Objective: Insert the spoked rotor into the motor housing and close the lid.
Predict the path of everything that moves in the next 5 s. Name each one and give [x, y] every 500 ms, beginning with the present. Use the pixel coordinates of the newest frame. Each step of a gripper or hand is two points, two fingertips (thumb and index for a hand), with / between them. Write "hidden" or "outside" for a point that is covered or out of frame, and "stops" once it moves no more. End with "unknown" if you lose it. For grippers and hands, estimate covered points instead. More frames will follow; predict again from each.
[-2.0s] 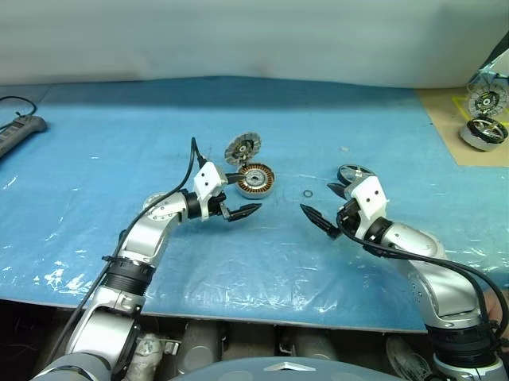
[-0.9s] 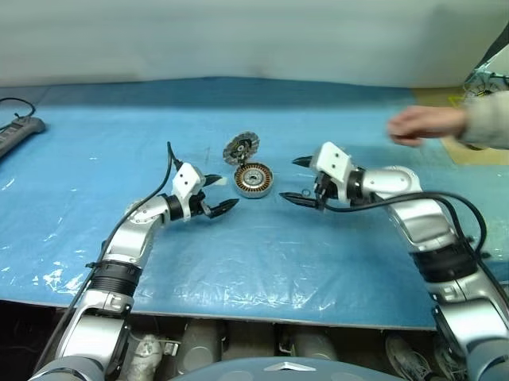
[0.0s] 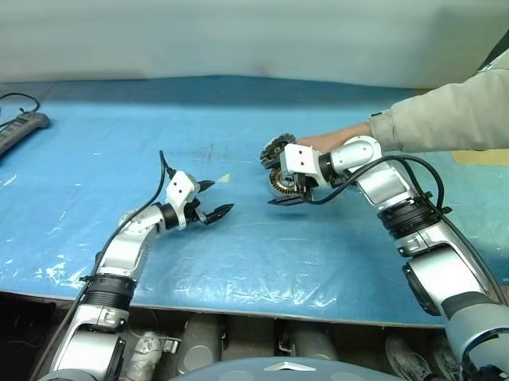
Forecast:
motor housing with copper coils: [286, 181] [289, 183] [289, 183] [288, 183] [287, 183] [287, 183] [279, 197] [271, 210] [273, 210] stops
round grey motor lid: [278, 150] [277, 151] [278, 151] [278, 151] [278, 152] [282, 153] [278, 164] [275, 175] stops
left gripper: [216, 183]/[235, 204] [224, 184]/[241, 207] [226, 184]/[244, 208] [227, 187]/[245, 210] [229, 190]/[246, 213] [232, 191]/[249, 214] [232, 192]/[249, 215] [233, 193]/[249, 217] [237, 196]/[255, 220] [241, 193]/[258, 219] [245, 195]/[259, 224]
right gripper: [266, 167]/[267, 202] [295, 172]/[296, 206] [288, 171]/[291, 203] [286, 177]/[294, 208] [286, 181]/[292, 210] [288, 182]/[291, 198] [278, 195]/[277, 211] [267, 208]/[263, 223] [267, 207]/[260, 224] [275, 201]/[265, 219] [336, 189]/[317, 201]
human hand: [291, 164]/[288, 148] [355, 137]/[348, 121] outside outside outside outside outside outside outside outside outside

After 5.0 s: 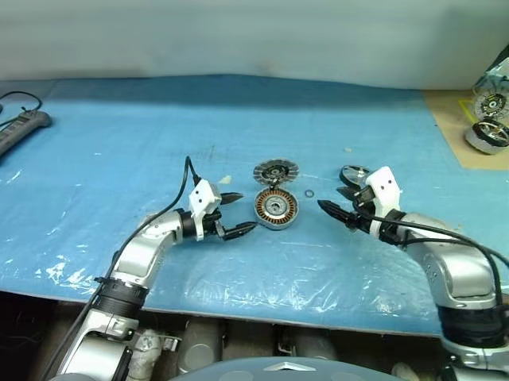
small black ring washer: [309, 194] [309, 193] [307, 192] [307, 192] [304, 194] [303, 196] [294, 201] [276, 205] [270, 206] stops
left gripper: [244, 195]/[258, 224] [252, 199]/[265, 230] [242, 205]/[257, 234] [238, 204]/[258, 228] [244, 202]/[265, 227] [248, 202]/[269, 227] [245, 202]/[266, 227] [243, 199]/[264, 223] [239, 199]/[261, 222] [236, 201]/[258, 224] [232, 203]/[253, 225]
right gripper: [336, 189]/[317, 201] [324, 192]/[305, 200] [311, 189]/[295, 198] [309, 188]/[294, 197] [307, 191]/[293, 198] [302, 195]/[298, 198] [296, 198]/[292, 202] [277, 201]/[274, 205] [271, 203]/[268, 206] stops

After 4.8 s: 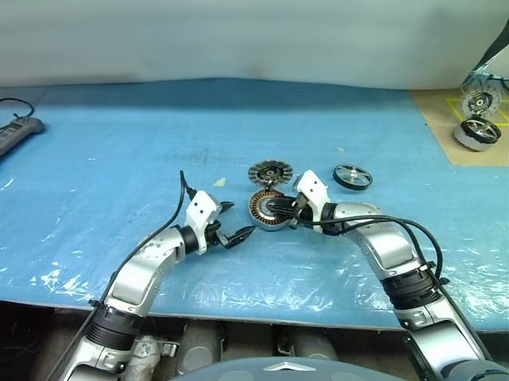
left gripper: [235, 204]/[256, 226] [228, 201]/[249, 222] [225, 202]/[245, 223] [225, 205]/[244, 227] [229, 206]/[249, 228] [233, 205]/[253, 228] [237, 205]/[258, 227] [240, 203]/[262, 225] stops
right gripper: [269, 203]/[266, 206] [269, 202]/[266, 207] [271, 198]/[265, 209] [275, 195]/[267, 207] [276, 199]/[272, 205] [271, 200]/[270, 204] [271, 204]/[270, 207] [271, 207]/[270, 210] stops

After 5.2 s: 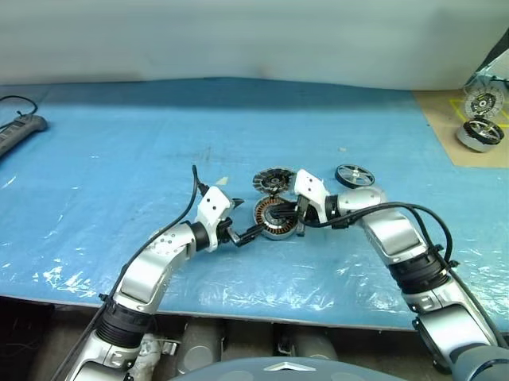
spoked metal rotor: [355, 177] [353, 178] [355, 177] [355, 180] [356, 180] [358, 179] [358, 179] [352, 181] [337, 187] [319, 196] [301, 205]
right gripper: [270, 210]/[270, 214] [278, 209]/[276, 212] [272, 198]/[270, 202] [281, 211]/[279, 214] [313, 195]/[304, 202] [356, 173]/[338, 185] [366, 167]/[349, 178] [355, 175]/[346, 183] [338, 184]/[335, 189] [322, 191]/[318, 199] [306, 198]/[301, 208]

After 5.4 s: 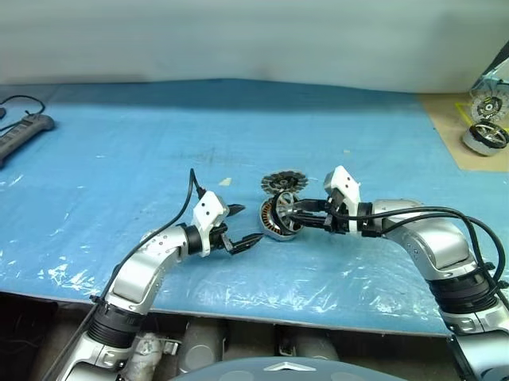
motor housing with copper coils: [282, 219] [279, 219] [280, 220] [283, 223] [285, 224] [287, 225] [289, 225] [289, 226] [288, 227] [287, 226] [284, 224]
round grey motor lid: [284, 183] [278, 182] [280, 182] [281, 186] [283, 187] [286, 188] [289, 198] [289, 215] [289, 222] [288, 220] [285, 219]
spoked metal rotor: [286, 213] [279, 216] [280, 217] [283, 221] [285, 222] [288, 223] [289, 224] hidden hidden hidden hidden
left gripper: [246, 207]/[264, 234] [246, 207]/[266, 234] [247, 204]/[267, 231] [247, 201]/[266, 229] [229, 185]/[248, 205] [266, 159]/[274, 166] [293, 179]/[296, 183] [300, 215]/[302, 219] [268, 227]/[269, 231] [246, 225]/[247, 228] [250, 222]/[251, 225]
right gripper: [293, 204]/[287, 216] [286, 208]/[281, 217] [278, 207]/[277, 211] [282, 210]/[280, 214] [310, 207]/[307, 210] [323, 213]/[320, 216] [335, 215]/[332, 218] [338, 204]/[336, 207] [318, 200]/[307, 217] [299, 202]/[284, 229] [293, 203]/[280, 229]

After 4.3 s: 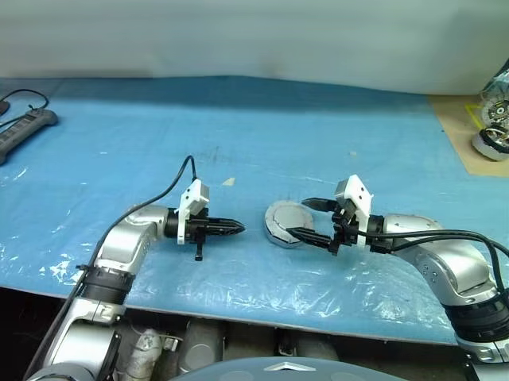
motor housing with copper coils: [288, 226] [285, 225] [282, 223] [281, 220] [283, 214] [285, 209] [285, 207] [284, 209] [284, 209] [284, 209] [287, 206]
round grey motor lid: [289, 221] [286, 220] [283, 219] [282, 216] [284, 210] [286, 205] [286, 203] [285, 205] [285, 206] [285, 205] [288, 203]
left gripper: [244, 226]/[245, 229] [248, 223]/[249, 226] [252, 220]/[254, 223] [256, 219]/[257, 221] [260, 218]/[262, 221] [265, 218]/[266, 221] [268, 205]/[269, 209] [267, 199]/[269, 202] [269, 200]/[271, 203] [269, 197]/[270, 200] [273, 197]/[275, 200]
right gripper: [301, 202]/[285, 229] [295, 203]/[282, 229] [289, 204]/[278, 229] [287, 203]/[278, 227] [290, 198]/[280, 220] [293, 193]/[282, 213] [293, 191]/[281, 211] [291, 193]/[280, 213] [291, 194]/[280, 213] [293, 192]/[281, 214] [298, 187]/[284, 214]

